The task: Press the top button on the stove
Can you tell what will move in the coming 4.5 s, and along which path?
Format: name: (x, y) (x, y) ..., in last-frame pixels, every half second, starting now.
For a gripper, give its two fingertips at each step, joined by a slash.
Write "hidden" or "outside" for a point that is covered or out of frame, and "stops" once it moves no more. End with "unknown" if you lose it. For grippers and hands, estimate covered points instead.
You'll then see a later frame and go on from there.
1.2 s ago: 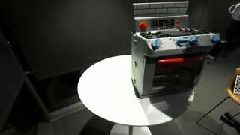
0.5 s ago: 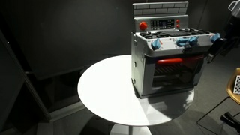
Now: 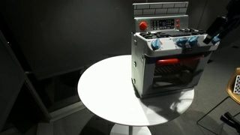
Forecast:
black robot gripper: (205, 43)/(218, 39) (203, 30)/(218, 26) (200, 19)/(216, 14) (193, 19)/(209, 14) (187, 21)/(202, 15) (183, 22)/(198, 17) (181, 22)/(196, 17) (178, 22)/(194, 18) (176, 22)/(191, 18) (178, 20)/(194, 17)

